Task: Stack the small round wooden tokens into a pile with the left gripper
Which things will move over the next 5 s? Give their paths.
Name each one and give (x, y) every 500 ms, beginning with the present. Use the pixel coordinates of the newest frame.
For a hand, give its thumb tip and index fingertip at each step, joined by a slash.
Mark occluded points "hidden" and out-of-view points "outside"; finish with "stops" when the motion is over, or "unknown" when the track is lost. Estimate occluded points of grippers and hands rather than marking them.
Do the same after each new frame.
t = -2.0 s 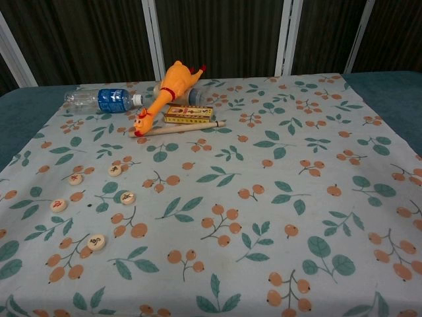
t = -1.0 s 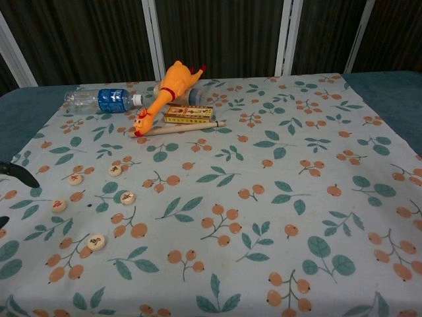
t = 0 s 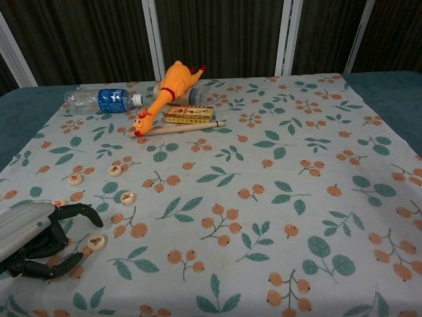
round wooden token with black character: (96, 242) (96, 243) (95, 244) (88, 233) (62, 197) (55, 195) (56, 200) (57, 201) hidden hidden hidden
left robot hand: (82, 254)/(102, 226) (89, 255)/(105, 234) (90, 253)/(103, 238) (84, 242)/(95, 225) (59, 205)/(68, 190) (52, 203)/(60, 189) (53, 205)/(63, 190) (68, 202)/(80, 184) (112, 205)/(123, 186) (121, 207)/(130, 190) (125, 207)/(134, 192)

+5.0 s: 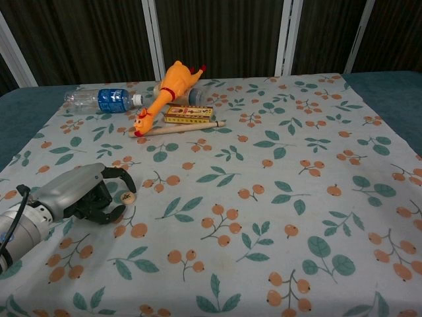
round wooden token with black character: (128, 198) (127, 199) (110, 182) (76, 183) (56, 191) (54, 196) stops
left robot hand: (125, 207)/(134, 192) (127, 206)/(133, 194) (109, 190)/(116, 177) (75, 190)/(82, 177) (55, 197)/(62, 185) (52, 202)/(60, 189) (52, 199)/(61, 185) (52, 177)/(62, 165) (63, 164)/(71, 155) (69, 171)/(77, 159) (71, 182)/(78, 170)

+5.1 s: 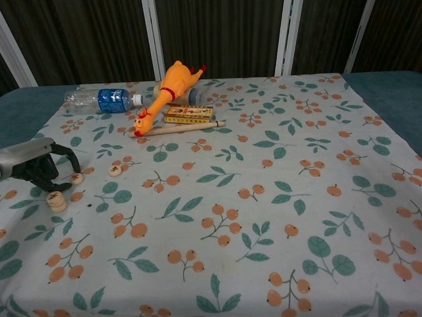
round wooden token with red character: (76, 179) (76, 179) (78, 179) (71, 165) (52, 174) (50, 189) (52, 193) stops
left robot hand: (71, 185)/(78, 172) (73, 185)/(81, 173) (75, 184)/(79, 173) (70, 171)/(74, 158) (50, 181)/(55, 167) (48, 195)/(54, 182) (48, 198)/(55, 186) (45, 197)/(57, 183) (41, 206)/(60, 185) (42, 229)/(63, 206) (41, 219)/(61, 196)

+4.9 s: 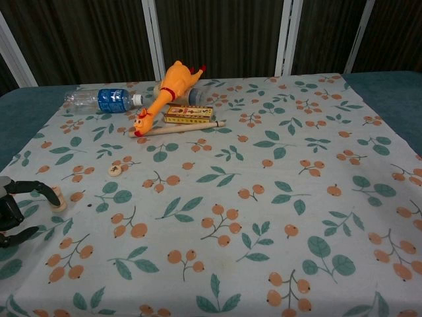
round wooden token with black character: (115, 171) (115, 171) (115, 171) (115, 171) (115, 171) (115, 171) (116, 168) (101, 165) (59, 169) (49, 179) (46, 185)
left robot hand: (38, 228)/(59, 205) (55, 183)/(73, 158) (88, 155)/(97, 142) (102, 168)/(110, 157) (110, 175)/(116, 164) (113, 176)/(118, 166) (114, 173)/(120, 163) (99, 171)/(105, 160) (57, 176)/(66, 164) (47, 185)/(55, 173) (44, 191)/(52, 179)

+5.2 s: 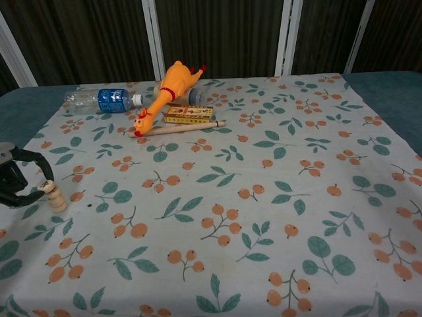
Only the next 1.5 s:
left robot hand: (44, 192)/(51, 181) (46, 193)/(53, 182) (46, 193)/(56, 181) (9, 149)/(23, 127)

